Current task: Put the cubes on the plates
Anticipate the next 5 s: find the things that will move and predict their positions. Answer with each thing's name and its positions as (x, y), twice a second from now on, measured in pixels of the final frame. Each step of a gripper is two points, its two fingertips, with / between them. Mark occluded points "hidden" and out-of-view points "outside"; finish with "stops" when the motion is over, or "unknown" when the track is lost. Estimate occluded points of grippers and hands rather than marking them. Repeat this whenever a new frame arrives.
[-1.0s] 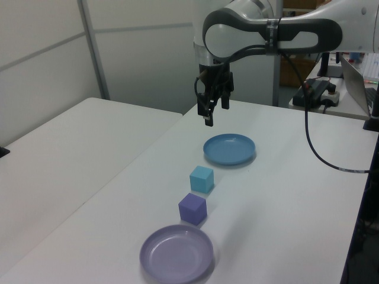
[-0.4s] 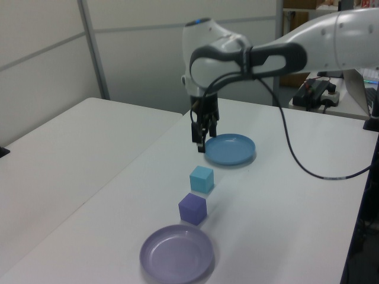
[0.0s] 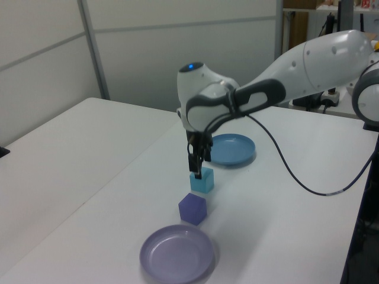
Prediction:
light blue cube: (202, 179) (202, 179) (200, 176) (205, 156) (234, 144) (237, 148) stops
gripper: (208, 162)/(199, 178) (214, 165)/(204, 182) (212, 171)/(205, 183) (213, 149)/(205, 158) (246, 140)/(238, 148) (246, 129)/(232, 141) (225, 139)/(210, 151) (210, 190)/(194, 205) (209, 184)/(193, 199) (211, 177)/(196, 193) (201, 195)/(186, 211)

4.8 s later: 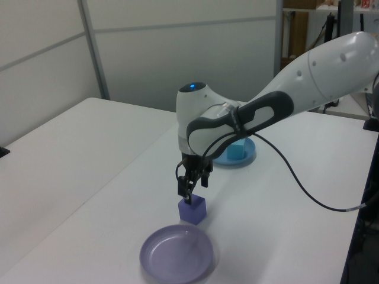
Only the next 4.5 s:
purple cube: (192, 209) (192, 209) (190, 206) (181, 218) (186, 236) (188, 244) stops
gripper: (204, 187)/(189, 203) (199, 202)/(183, 218) (195, 201)/(184, 212) (186, 210)/(175, 223) (187, 229)/(177, 244) (188, 204)/(172, 226) (217, 141)/(200, 159) (220, 127)/(202, 139) (224, 120)/(207, 133) (224, 119)/(208, 132)

